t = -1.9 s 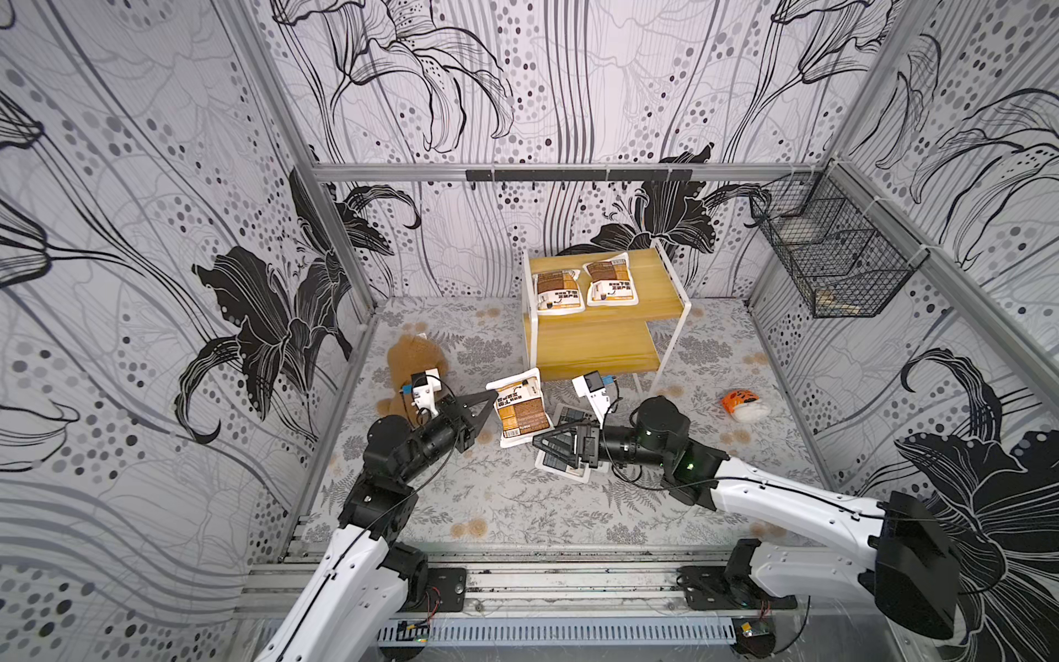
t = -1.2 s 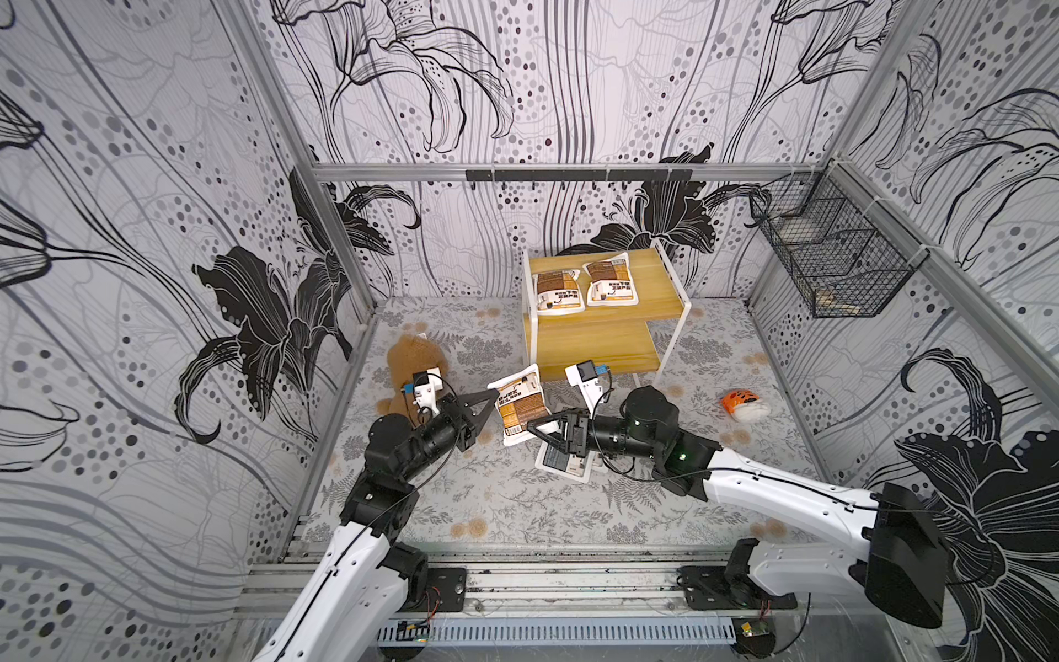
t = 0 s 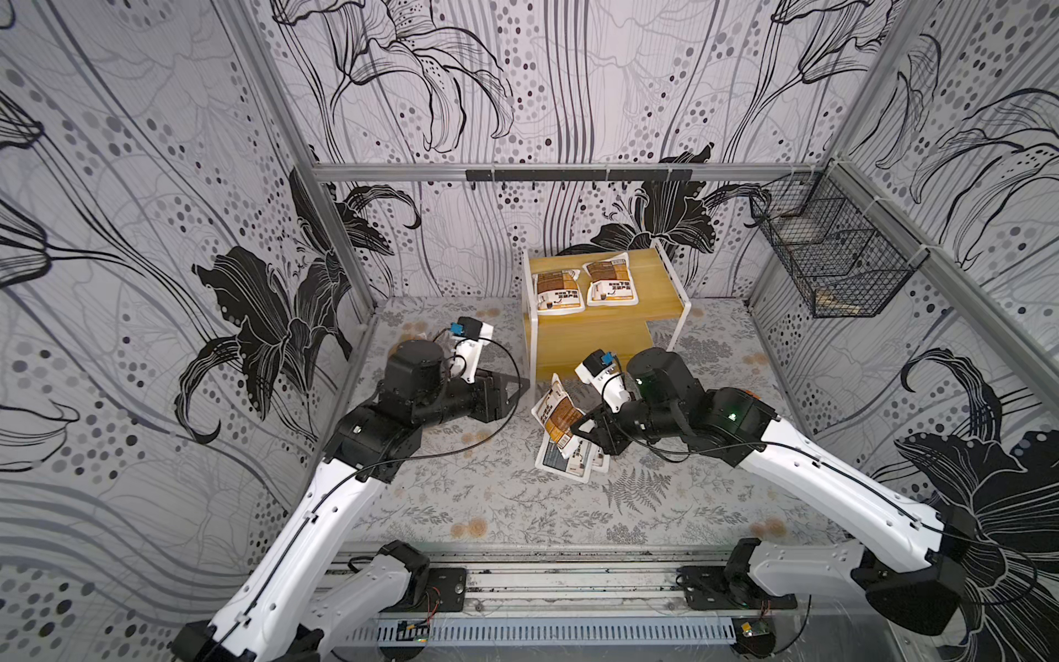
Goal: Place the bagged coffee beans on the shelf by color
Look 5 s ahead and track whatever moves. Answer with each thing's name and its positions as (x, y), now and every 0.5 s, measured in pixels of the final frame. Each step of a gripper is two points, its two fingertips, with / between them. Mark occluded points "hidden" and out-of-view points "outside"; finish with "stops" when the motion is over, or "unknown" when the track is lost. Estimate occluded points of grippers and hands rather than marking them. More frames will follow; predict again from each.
brown coffee bag: (559, 414) (571, 427) (571, 437) (571, 445) (572, 448) (572, 448) (573, 444) (581, 425) (585, 399) (583, 370) (579, 354)
robot's left gripper: (508, 379)/(528, 385) (529, 395)/(551, 434) (545, 384)/(557, 433) (557, 397)/(561, 446) (567, 411)/(567, 442) (565, 426)/(565, 435) (561, 436)/(562, 436) (566, 432)/(566, 433) (574, 411)/(574, 411) (570, 374)/(570, 374) (570, 360)/(571, 360)
robot's right gripper: (571, 426)/(574, 424) (579, 434)/(581, 431) (578, 440)/(579, 437) (580, 446)/(581, 442) (583, 445)/(584, 442) (582, 441)/(583, 437) (583, 435)/(593, 413) (611, 418)/(642, 384) (603, 393)/(634, 372) (591, 388)/(613, 370) (596, 397)/(612, 375)

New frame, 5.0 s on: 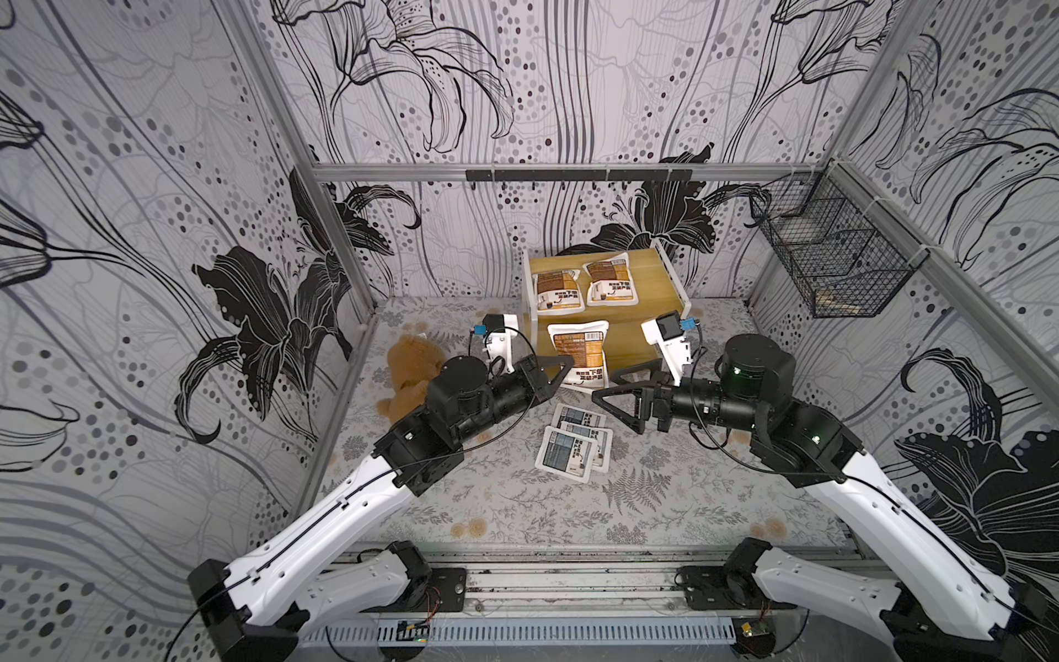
brown coffee bag: (579, 354) (580, 353) (583, 354) (586, 355) (587, 352) (586, 347) (589, 343) (621, 305) (661, 259) (658, 275) (657, 278)
robot's left gripper: (570, 361)/(570, 361) (571, 357)/(571, 357) (573, 356)/(573, 356) (576, 358)/(576, 358) (578, 354)/(578, 353) (577, 350)/(577, 349) (578, 350)/(580, 345) (568, 347)/(575, 335) (518, 359)/(535, 352) (512, 373)/(530, 364) (512, 374)/(530, 364)
robot's right gripper: (596, 397)/(612, 375) (612, 352)/(625, 339) (607, 359)/(612, 350) (603, 369)/(608, 362) (598, 378)/(602, 374) (597, 369)/(600, 367) (599, 366)/(601, 365) (620, 346)/(623, 346) (677, 258)/(682, 260) (672, 279)/(675, 280) (674, 277)/(684, 284)

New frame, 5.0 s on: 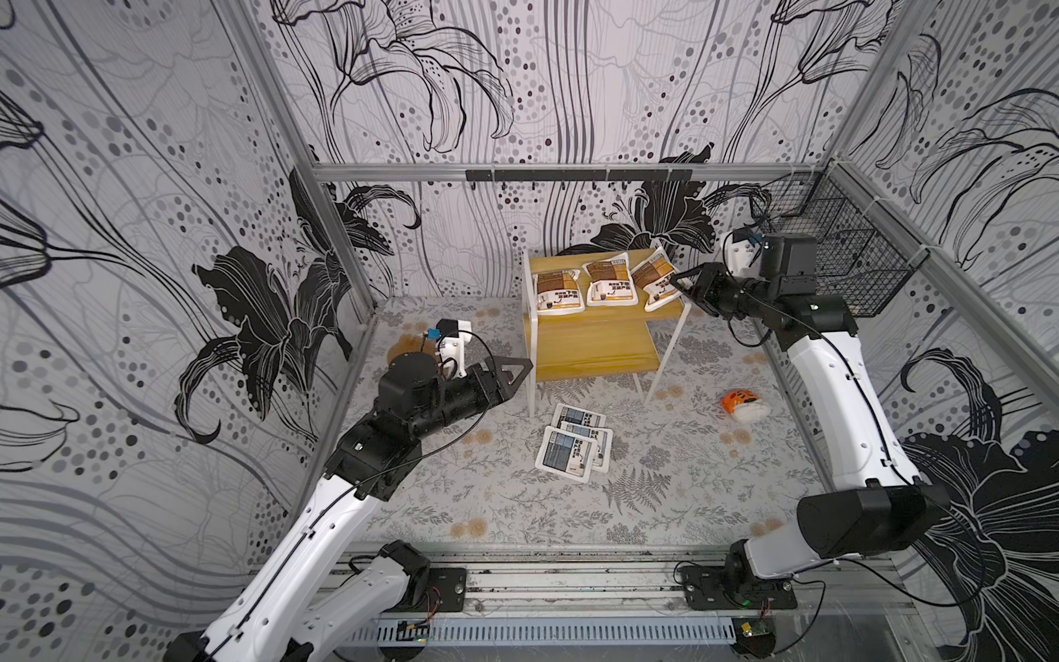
blue coffee bag: (566, 453) (566, 453) (566, 453) (566, 453) (566, 453) (566, 453) (566, 453) (567, 453) (570, 455) (571, 455) (589, 433)
robot's left gripper: (512, 374)/(530, 364) (510, 377)/(529, 366) (510, 383)/(528, 373) (509, 392)/(527, 381) (509, 428)/(528, 419) (518, 454)/(537, 449) (524, 455)/(543, 453) (530, 451)/(547, 451) (538, 454)/(549, 454) (542, 459)/(552, 459) (538, 448)/(551, 444)
robot's right gripper: (674, 277)/(684, 284) (678, 274)/(688, 281) (678, 278)/(683, 281) (667, 280)/(681, 288) (683, 322)/(706, 329) (613, 467)/(632, 471) (589, 455)/(605, 459) (584, 462)/(599, 465) (578, 465)/(591, 468) (574, 468)/(579, 469) (590, 451)/(591, 451)

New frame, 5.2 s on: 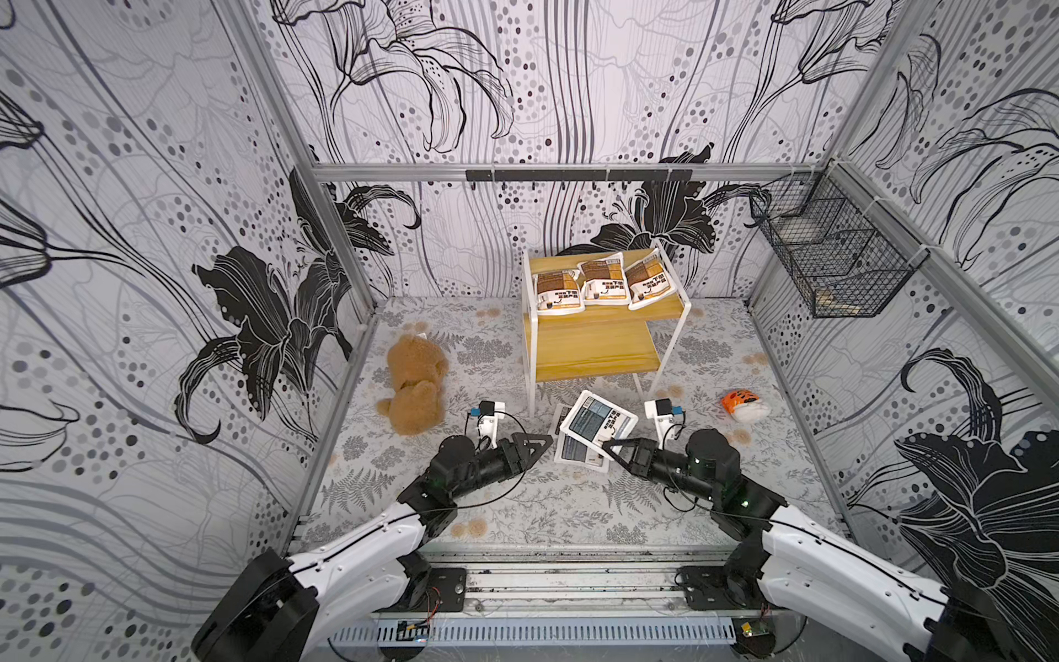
blue coffee bag: (597, 422) (586, 417) (586, 409) (578, 407) (576, 403) (579, 400) (585, 401) (589, 411) stops
robot's left gripper: (543, 447)/(553, 441) (571, 431)/(578, 426) (575, 431)/(581, 426) (578, 436)/(585, 429) (577, 421)/(581, 417) (578, 419)/(579, 418) (580, 409)/(581, 409) (586, 421)/(587, 421) (584, 428)/(586, 428) (581, 426)/(582, 426) (573, 422)/(575, 421)
robot's right gripper: (603, 444)/(604, 445) (591, 439)/(591, 439) (590, 436)/(591, 436) (583, 432)/(584, 432) (582, 430)/(583, 430) (584, 432)/(589, 432) (606, 409)/(618, 411) (595, 413)/(606, 411) (593, 414)/(609, 413) (592, 418)/(607, 416) (597, 427)/(602, 426)

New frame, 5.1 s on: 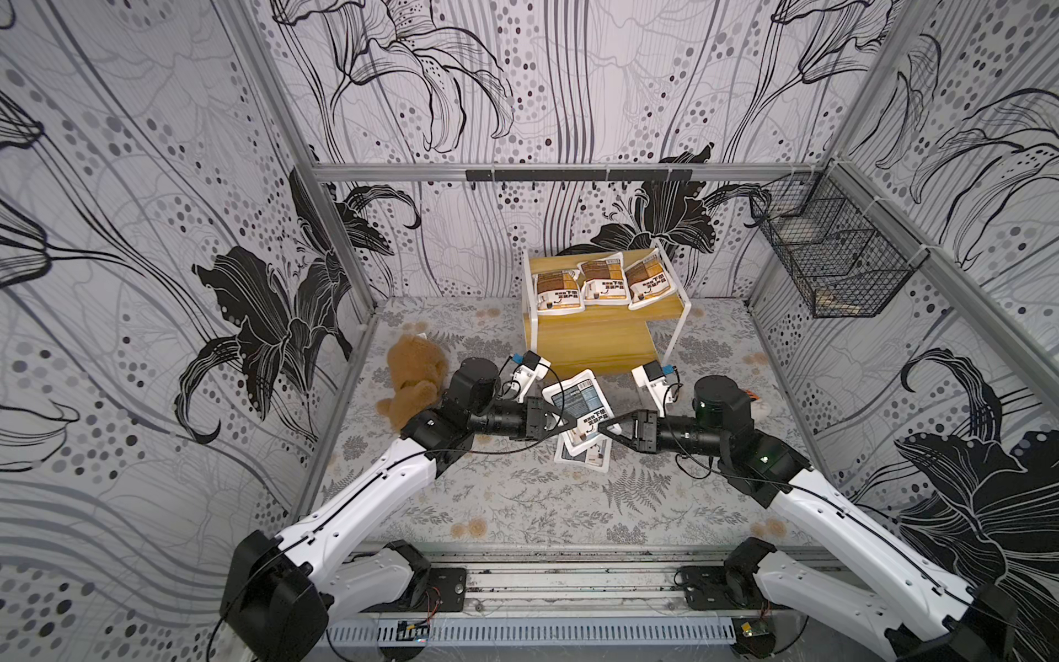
blue coffee bag: (581, 410) (586, 397) (575, 371) (564, 359) stops
robot's left gripper: (573, 422)/(575, 422) (552, 410)/(564, 408) (516, 401)/(529, 397) (512, 408)/(525, 403) (510, 414)/(523, 409) (508, 422)/(522, 416) (529, 455)/(543, 448) (563, 477)/(579, 471) (561, 475)/(578, 468) (562, 467)/(580, 460) (563, 461)/(581, 455)
robot's right gripper: (599, 427)/(602, 426) (605, 416)/(606, 416) (586, 381)/(587, 382) (574, 369)/(575, 370) (566, 359)/(568, 360) (562, 356)/(581, 362) (594, 394)/(617, 398) (596, 431)/(618, 434) stops

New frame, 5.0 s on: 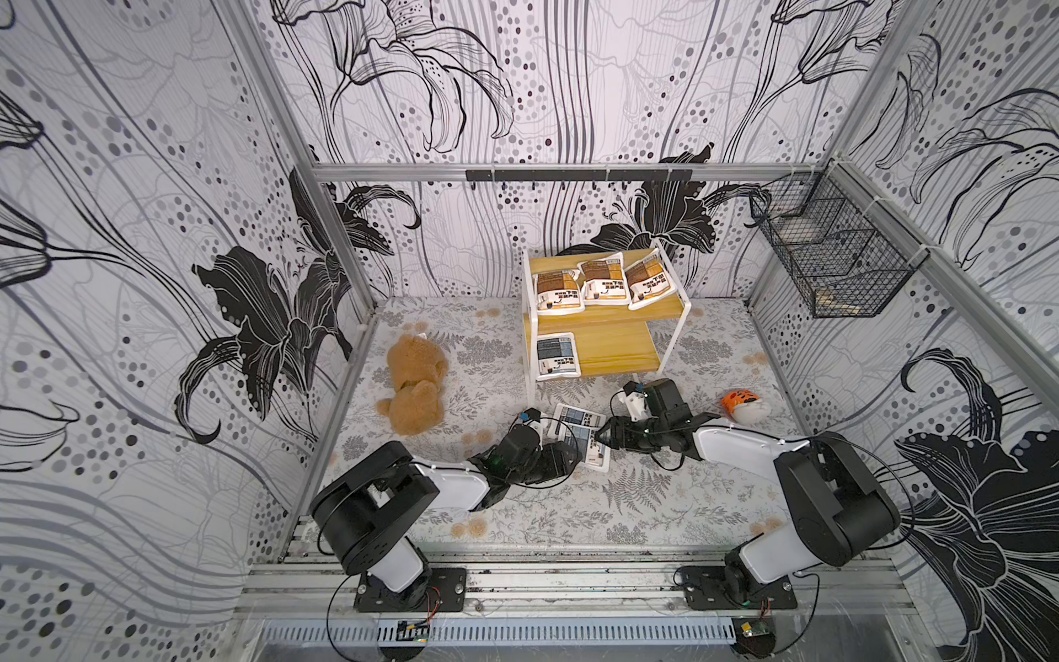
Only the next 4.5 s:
blue coffee bag: (584, 445) (581, 446) (582, 448) (588, 446) (613, 424) (626, 394) (630, 393) (634, 392) (620, 395) (608, 402)
robot's left gripper: (562, 461)/(580, 455) (565, 458)/(584, 453) (566, 459)/(584, 455) (562, 464)/(580, 459) (591, 466)/(602, 457) (612, 430)/(616, 421) (619, 427)/(625, 417) (634, 414)/(638, 407) (626, 412)/(627, 411) (603, 419)/(604, 419)
robot's right gripper: (594, 432)/(612, 435) (595, 436)/(603, 436) (596, 438)/(601, 439) (607, 443)/(607, 443) (636, 429)/(636, 429) (650, 404)/(650, 404) (657, 403)/(657, 403) (660, 407)/(660, 407) (653, 415)/(657, 419) (626, 413)/(633, 416)

